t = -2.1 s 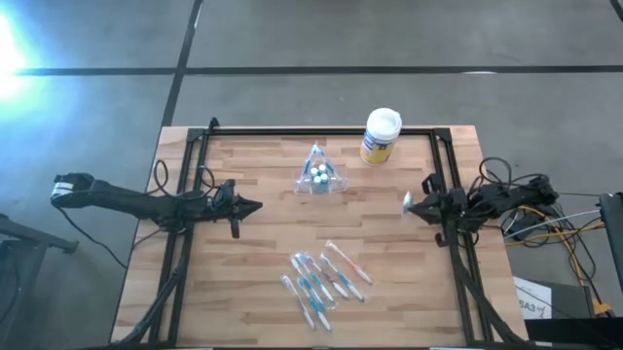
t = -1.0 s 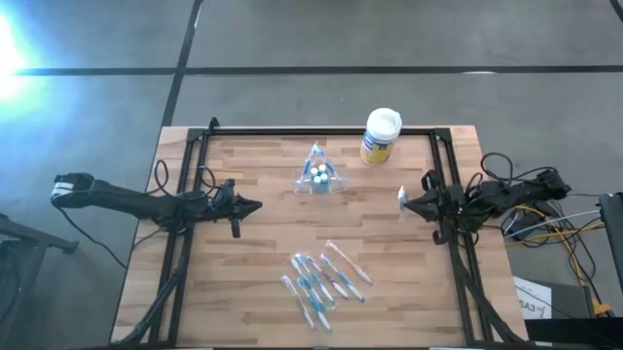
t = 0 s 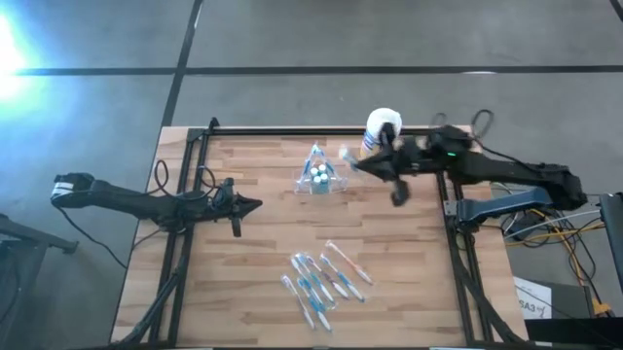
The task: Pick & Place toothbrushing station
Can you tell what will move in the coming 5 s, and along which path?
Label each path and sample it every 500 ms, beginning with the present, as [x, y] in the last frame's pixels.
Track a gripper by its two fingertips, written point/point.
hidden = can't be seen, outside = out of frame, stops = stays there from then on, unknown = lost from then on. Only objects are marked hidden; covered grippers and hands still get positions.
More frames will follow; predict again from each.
blue and white toothbrush: [351, 163] [329, 163] [332, 160] [331, 164] [330, 167] stops
robot's right gripper: [356, 166]/[356, 166] [333, 161]/[333, 161] [334, 159]/[334, 159] [332, 160]/[332, 160] [332, 165]/[332, 165] [330, 172]/[331, 172] [332, 172]/[336, 165] [377, 178]/[377, 174] [396, 189]/[396, 188] [397, 194]/[397, 194] [394, 197]/[394, 196]

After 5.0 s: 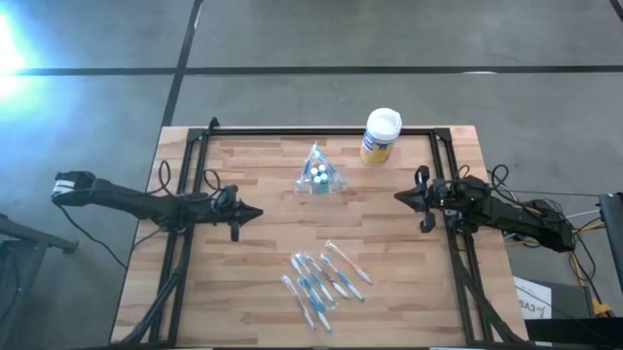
orange and white toothbrush: [349, 262] [349, 262] [349, 262] [349, 262] [349, 262] [349, 262] [349, 262] [355, 249] [336, 243] [334, 236] [331, 230]
robot's left gripper: [264, 212]/[264, 212] [274, 222]/[274, 222] [275, 223]/[275, 223] [274, 223]/[274, 224] [274, 224]/[274, 225] [274, 224]/[274, 225] [274, 225]/[274, 225] [274, 225]/[274, 225] [276, 224]/[276, 225] [293, 231]/[293, 235] [314, 225]/[313, 245]
robot's right gripper: [394, 197]/[394, 196] [395, 195]/[395, 195] [390, 193]/[390, 192] [367, 208]/[367, 207] [355, 238]/[355, 237] [341, 255]/[342, 243] [340, 258]/[342, 246] [342, 249]/[342, 248] [321, 247]/[321, 247] [318, 240]/[318, 240] [312, 231]/[312, 231]

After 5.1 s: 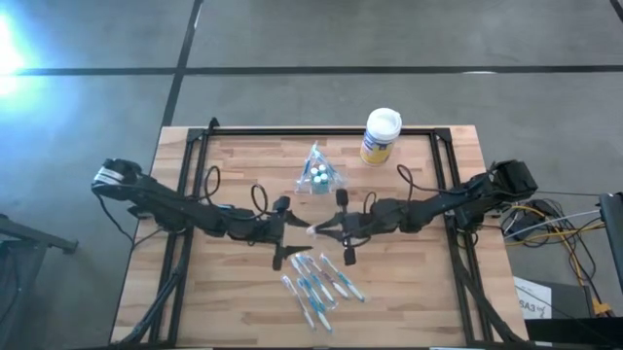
orange and white toothbrush: [331, 228] [330, 228] [329, 228] [304, 221] [264, 209] [250, 193] [274, 173] [291, 163] [299, 167] [305, 170] [304, 171]
robot's left gripper: [314, 225]/[313, 245] [314, 226]/[314, 235] [314, 229]/[314, 231] [293, 218]/[293, 220] [252, 206]/[252, 207] [248, 202]/[248, 204] [253, 171]/[254, 172] [304, 159]/[304, 160] [310, 160]/[310, 161] [309, 165]/[309, 166] [307, 167]/[307, 168]
robot's right gripper: [312, 230]/[312, 230] [311, 229]/[311, 229] [312, 229]/[312, 229] [335, 224]/[334, 216] [371, 209]/[371, 209] [382, 210]/[382, 210] stops

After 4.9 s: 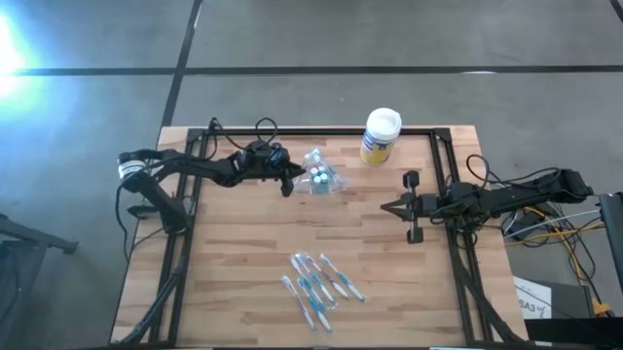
robot's left gripper: [307, 166]/[308, 168] [307, 167]/[307, 169] [305, 163]/[308, 172] [279, 156]/[281, 168] [256, 186]/[256, 187] [256, 197]/[256, 197] [252, 197]/[252, 197] [250, 199]/[250, 199] [251, 199]/[251, 200] [251, 204]/[251, 205] [251, 205]/[251, 206]
robot's right gripper: [381, 207]/[381, 207] [381, 207]/[381, 207] [381, 207]/[381, 207] [381, 207]/[381, 207] [381, 207]/[381, 207] [381, 207]/[381, 207] [380, 209]/[380, 208] [371, 223]/[371, 223] [344, 250]/[345, 249] [329, 272]/[333, 261] [332, 271]/[338, 258]

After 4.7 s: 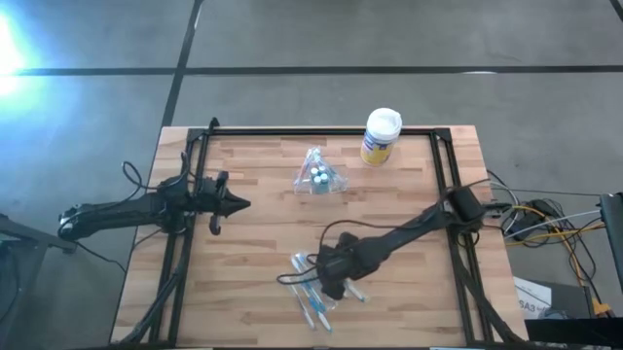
blue and white toothbrush: [343, 277] [347, 273] [351, 269] [341, 260] [366, 230] [384, 209] [381, 196] [348, 169] [332, 157] [333, 160] [333, 166]
robot's right gripper: [327, 274]/[332, 261] [333, 271]/[338, 258] [339, 263]/[340, 261] [323, 258]/[323, 258] [352, 229]/[352, 228] [387, 203]/[387, 202] [383, 192]/[383, 192] [343, 159]/[343, 159] [327, 146]/[327, 145] [334, 156]/[334, 156] [332, 162]/[332, 162]

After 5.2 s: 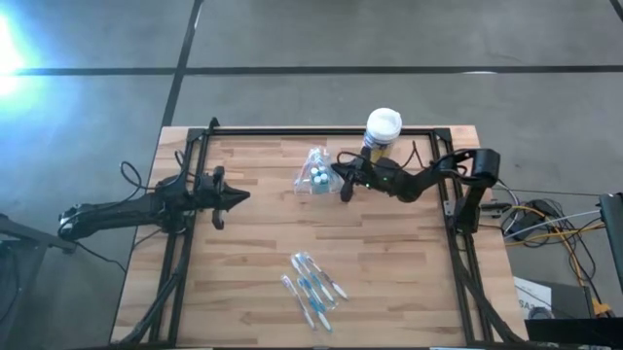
robot's right gripper: [331, 165]/[331, 165] [340, 163]/[344, 156] [376, 182]/[377, 175] [391, 188]/[391, 187] [390, 191]/[390, 191] [390, 191]/[390, 191] [382, 195]/[383, 195] [355, 210]/[355, 209] [336, 238]/[336, 237] [319, 273]/[322, 264] [319, 276]/[323, 265]

